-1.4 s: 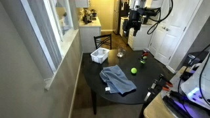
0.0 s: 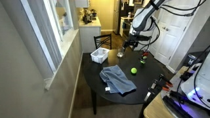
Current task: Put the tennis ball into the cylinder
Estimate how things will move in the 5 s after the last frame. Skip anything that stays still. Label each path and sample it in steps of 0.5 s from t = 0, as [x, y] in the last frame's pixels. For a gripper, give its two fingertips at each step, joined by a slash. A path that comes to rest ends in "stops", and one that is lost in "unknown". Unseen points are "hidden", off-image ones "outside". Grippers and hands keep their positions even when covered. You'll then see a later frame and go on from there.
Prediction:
green tennis ball: [134, 70] [134, 70] [134, 70] [134, 70] [134, 70] [134, 70] [134, 70] [134, 70] [133, 70] [132, 63] [135, 55]
gripper: [132, 51]/[124, 51] [136, 60]/[128, 61] [139, 62]/[131, 64] [138, 61]/[131, 63] [137, 64]/[130, 65] [137, 67]/[129, 68] [137, 69]/[130, 70] [136, 71]/[131, 71] [136, 70]/[131, 71] [135, 63]/[130, 63] [138, 56]/[133, 55]

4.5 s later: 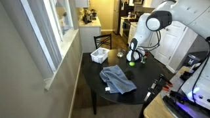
green tennis ball: [132, 63] [135, 56] [141, 52] [146, 48] [147, 47] [148, 47] [146, 46] [145, 46] [145, 47] [144, 48] [145, 50]
gripper: [134, 63]/[130, 63] [137, 56]/[132, 55] [144, 53]/[140, 52] [150, 48]/[145, 47] [148, 47]/[143, 46] [152, 48]/[148, 46] [152, 47]/[148, 45] [147, 48]/[144, 45] [148, 49]/[144, 46] [147, 49]/[143, 47] [149, 50]/[144, 48]

